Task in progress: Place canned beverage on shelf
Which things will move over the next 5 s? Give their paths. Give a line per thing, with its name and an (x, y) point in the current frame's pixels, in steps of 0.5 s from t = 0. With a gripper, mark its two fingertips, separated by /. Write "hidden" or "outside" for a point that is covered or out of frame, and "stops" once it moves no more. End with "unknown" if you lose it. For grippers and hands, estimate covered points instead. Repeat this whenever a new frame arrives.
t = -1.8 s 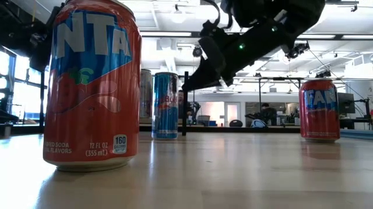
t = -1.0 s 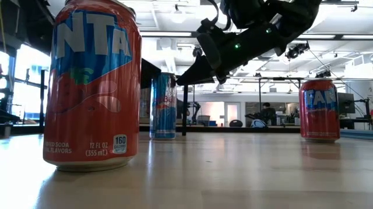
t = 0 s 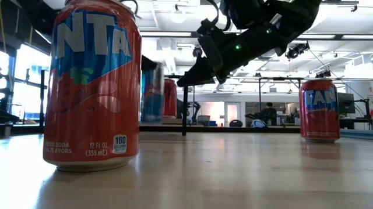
robot's left gripper: (159, 66)/(156, 59) (123, 58)/(124, 55) (118, 70)/(120, 69) (118, 75)/(119, 73) (122, 77)/(122, 74) (120, 80)/(122, 77) (118, 73)/(122, 70) (114, 61)/(118, 58) (100, 74)/(101, 74) (113, 68)/(113, 68) (118, 49)/(118, 49)
robot's right gripper: (178, 84)/(178, 84) (177, 84)/(177, 84) (177, 84)/(177, 84) (177, 84)/(177, 84) (177, 84)/(177, 84) (177, 84)/(177, 84) (177, 84)/(177, 84) (177, 84)/(177, 84) (177, 84)/(177, 84) (178, 82)/(178, 82) (203, 53)/(203, 53)

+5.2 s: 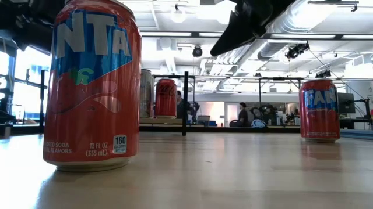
robot's left gripper: (119, 61)/(119, 61) (127, 80)/(127, 80) (118, 86)/(118, 86) (110, 81)/(110, 81) (119, 83)/(119, 83) (115, 85)/(115, 85) (118, 80)/(118, 80) (125, 74)/(125, 74) (126, 71)/(126, 71) (126, 73)/(126, 73) (125, 74)/(125, 74)
robot's right gripper: (211, 54)/(211, 54) (210, 55)/(210, 55) (211, 57)/(211, 57) (213, 58)/(213, 58) (214, 59)/(214, 59) (216, 61)/(216, 61) (223, 62)/(223, 62) (312, 51)/(313, 53) (329, 66)/(320, 66) (313, 71)/(305, 74) (327, 91)/(315, 90)

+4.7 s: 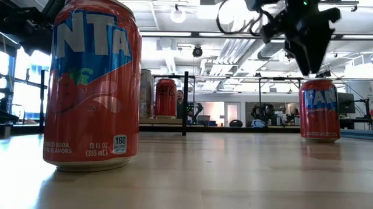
red Fanta can: (319, 111) (314, 114) (291, 121) (245, 124) (203, 124) (165, 123) (156, 122) (149, 113) (144, 109) (131, 117) (89, 123)
robot's left gripper: (126, 74)/(126, 74) (125, 74)/(125, 74) (125, 74)/(125, 74) (135, 74)/(135, 74) (154, 87)/(154, 81) (155, 116)/(164, 94) (161, 114)/(168, 93) (167, 89)/(168, 72) (163, 80)/(163, 65) (160, 76)/(159, 67) (142, 69)/(142, 69)
robot's right gripper: (315, 74)/(306, 76) (319, 96)/(309, 93) (298, 83)/(293, 85) (275, 91)/(281, 95) (224, 87)/(227, 93) (192, 109)/(201, 119) (179, 114)/(184, 121) (168, 94)/(172, 101) (163, 86)/(166, 92) (151, 68)/(154, 72) (169, 87)/(171, 88)

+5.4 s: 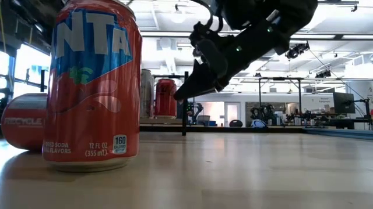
red Fanta can: (50, 122) (60, 122) (80, 123) (67, 123) (42, 122) (47, 122) (114, 123) (121, 124) (122, 124) (121, 117) (120, 109)
robot's left gripper: (96, 56)/(95, 55) (83, 50)/(64, 20) (102, 89)/(79, 79) (93, 103)/(65, 98) (75, 100)/(48, 95) (75, 88)/(55, 78) (97, 65)/(90, 56) (87, 82)/(83, 78) (53, 84)/(53, 84) (76, 107)/(76, 107) (80, 124)/(80, 124)
robot's right gripper: (175, 97)/(175, 97) (176, 98)/(176, 99) (182, 103)/(182, 103) (183, 104)/(183, 104) (184, 106)/(184, 106) (184, 106)/(184, 106) (174, 93)/(174, 93) (178, 104)/(178, 105) (170, 111)/(170, 111) (164, 115)/(164, 115) (153, 87)/(153, 87)

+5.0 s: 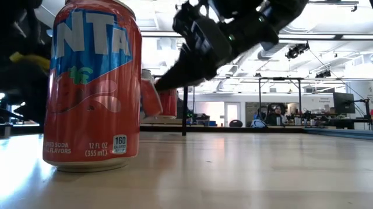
red Fanta can: (120, 109) (124, 102) (107, 124) (107, 124) (107, 124) (105, 123) (94, 122) (83, 121) (143, 116) (203, 111) (236, 108)
robot's left gripper: (80, 124)/(80, 124) (77, 126)/(75, 126) (54, 99)/(52, 99) (50, 100)/(50, 100) (60, 106)/(60, 106) (74, 103)/(74, 103) (79, 101)/(79, 101) (87, 93)/(87, 93) (89, 64)/(89, 64) stops
robot's right gripper: (153, 87)/(153, 87) (142, 67)/(142, 67) (145, 70)/(145, 70) (158, 77)/(158, 77) (158, 79)/(156, 88) (136, 97)/(135, 105) (118, 115)/(119, 119) (119, 113)/(121, 118) (180, 84)/(180, 93) (237, 83)/(237, 88) (232, 87)/(231, 93)

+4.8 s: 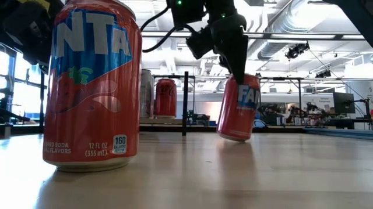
red Fanta can: (239, 108) (231, 109) (224, 109) (212, 109) (195, 109) (179, 109) (170, 109) (164, 109) (162, 109) (161, 109) (165, 109)
robot's left gripper: (89, 63)/(89, 63) (88, 63)/(88, 63) (94, 58)/(94, 58) (109, 57)/(109, 57) (145, 65)/(145, 65) (147, 73)/(150, 67) (146, 78)/(153, 68) (147, 80)/(154, 70) (150, 80)/(156, 72) (154, 81)/(159, 75) (152, 75)/(154, 72)
robot's right gripper: (239, 86)/(239, 91) (216, 83)/(214, 88) (226, 49)/(225, 50) (250, 94)/(250, 94) (213, 116)/(213, 116) (203, 115)/(203, 115) (181, 106)/(181, 106) (176, 96)/(176, 96) (161, 95)/(161, 95) (155, 91)/(155, 91) (174, 76)/(174, 76)

